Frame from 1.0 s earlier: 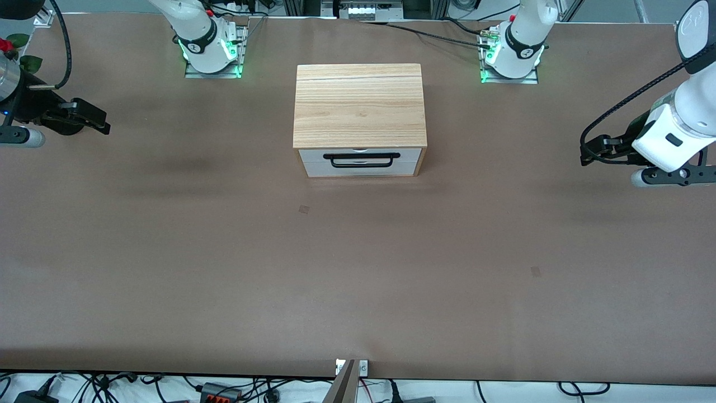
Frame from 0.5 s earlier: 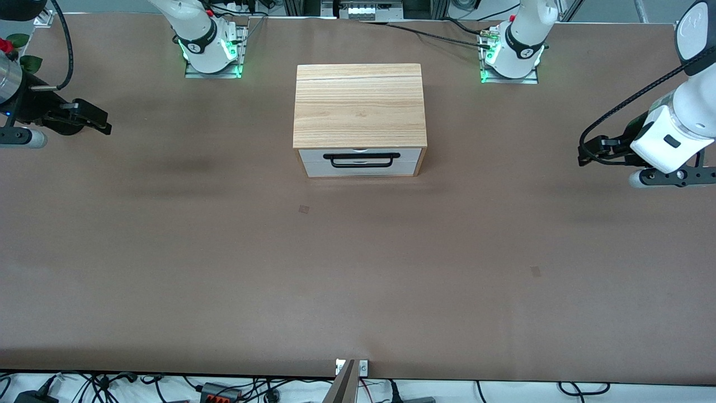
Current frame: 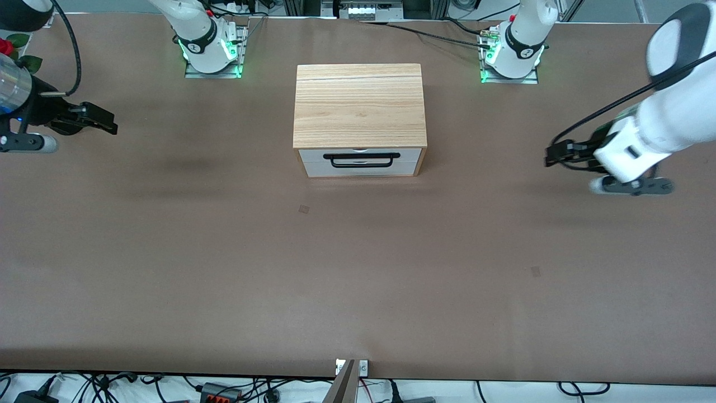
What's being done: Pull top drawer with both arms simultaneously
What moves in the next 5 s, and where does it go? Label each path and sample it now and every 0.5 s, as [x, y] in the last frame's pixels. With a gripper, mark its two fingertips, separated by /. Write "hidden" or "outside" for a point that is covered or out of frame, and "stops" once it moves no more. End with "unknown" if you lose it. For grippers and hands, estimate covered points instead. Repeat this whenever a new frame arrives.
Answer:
white-fronted wooden drawer with black handle: [360, 127] [360, 127] [360, 127] [360, 127] [360, 127] [360, 127] [360, 127] [360, 127] [360, 135] [360, 145] [360, 157]
robot's left gripper: [546, 163]/[585, 164] [489, 175]/[520, 178] [457, 185]/[480, 190] [432, 194]/[442, 202] [404, 175]/[407, 186] [395, 161]/[393, 172] [386, 155]/[385, 161] [385, 159]/[385, 161] [384, 162]/[384, 164] [385, 179]/[384, 182] [387, 190]/[387, 193]
robot's right gripper: [73, 129]/[114, 130] [137, 144]/[167, 140] [222, 166]/[240, 159] [295, 174]/[303, 162] [326, 175]/[328, 164] [336, 168]/[337, 163] [340, 164]/[340, 161] [340, 163]/[340, 160] [339, 165]/[339, 162] [338, 180]/[338, 178] [340, 193]/[340, 190]

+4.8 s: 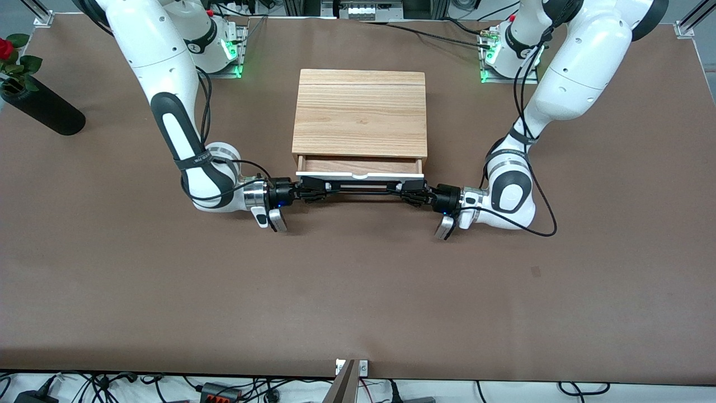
white-fronted wooden drawer with black handle: [360, 151] [360, 164] [360, 173] stops
robot's left gripper: [386, 187]/[386, 190] [387, 199]/[387, 201] [387, 210]/[386, 212] [392, 215]/[392, 218] [408, 221]/[407, 235] [437, 231]/[442, 248] [481, 216]/[498, 236] [529, 198]/[561, 213] [579, 187]/[622, 190] [587, 182]/[631, 183] [578, 155]/[620, 155]
robot's right gripper: [339, 190]/[339, 187] [339, 201]/[339, 198] [339, 212]/[339, 210] [324, 219]/[326, 209] [317, 221]/[320, 208] [269, 219]/[286, 203] [180, 207]/[210, 188] [97, 166]/[138, 150] [72, 143]/[116, 137] [53, 126]/[97, 125] [62, 129]/[104, 127]

